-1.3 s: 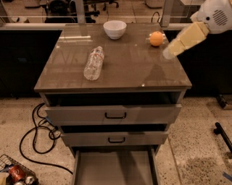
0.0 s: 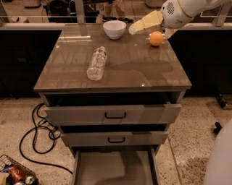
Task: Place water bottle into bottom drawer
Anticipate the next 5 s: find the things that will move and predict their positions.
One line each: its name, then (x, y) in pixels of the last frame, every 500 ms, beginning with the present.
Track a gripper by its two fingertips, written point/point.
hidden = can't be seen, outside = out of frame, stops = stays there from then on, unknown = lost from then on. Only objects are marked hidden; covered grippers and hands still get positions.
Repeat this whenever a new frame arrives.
clear plastic water bottle: (97, 64) (96, 64) (95, 64) (96, 64) (96, 64) (96, 64) (96, 64) (96, 64) (102, 62) (106, 61) (103, 60)
robot gripper with yellow fingers: (131, 31)/(167, 37) (120, 33)/(160, 39) (110, 36)/(153, 41) (98, 38)/(144, 43) (88, 38)/(134, 43) (81, 41)/(127, 45) (79, 50)/(124, 55) (82, 61)/(123, 65) (91, 66)/(121, 67) (97, 67)/(117, 66) (93, 67)/(110, 66)

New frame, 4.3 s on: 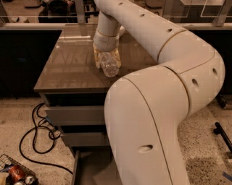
clear plastic water bottle: (108, 61) (104, 60) (103, 60) (103, 60) (103, 60) (104, 61) (105, 60) (121, 60) (131, 61) (130, 65) (129, 65)
robot gripper with yellow fingers: (98, 68)/(119, 66) (94, 67)/(112, 66) (93, 67)/(110, 66) (93, 67)/(110, 66) (93, 67)/(110, 66) (94, 67)/(111, 66) (96, 67)/(113, 66) (111, 68)/(131, 65) (122, 71)/(143, 65) (122, 77)/(141, 68) (122, 78)/(141, 68)

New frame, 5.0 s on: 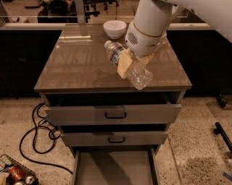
clear plastic water bottle: (129, 65) (128, 68) (128, 74) (129, 90) (129, 111) (129, 122) (127, 127) (119, 138) (112, 149) (106, 158) (104, 164)
robot gripper with yellow fingers: (122, 78)/(141, 68) (123, 81)/(139, 70) (127, 88)/(138, 76) (131, 105)/(137, 92) (133, 125)/(138, 112) (132, 136)/(137, 124) (128, 140)/(136, 128) (122, 151)/(129, 140) (116, 162)/(121, 151) (111, 171)/(116, 160) (107, 176)/(113, 165)

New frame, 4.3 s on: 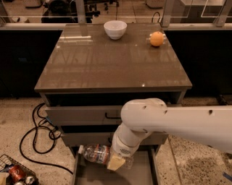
clear plastic water bottle: (107, 156) (104, 162) (102, 168) (100, 171) (97, 169) (91, 169) (88, 172) (89, 178) (92, 182) (94, 183) (95, 183)
robot gripper with yellow fingers: (112, 169)/(117, 158) (109, 175)/(114, 164) (105, 180)/(111, 169) (102, 182)/(108, 172) (99, 180)/(105, 171) (93, 180)/(98, 170) (91, 182)/(96, 173) (92, 184)/(97, 179) (94, 184)/(99, 183) (95, 184)/(101, 184) (96, 184)/(102, 184)

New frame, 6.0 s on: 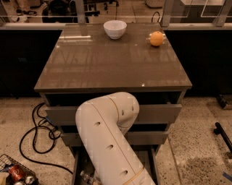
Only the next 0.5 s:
robot gripper with yellow fingers: (96, 184)/(104, 184) (92, 184)/(109, 179)

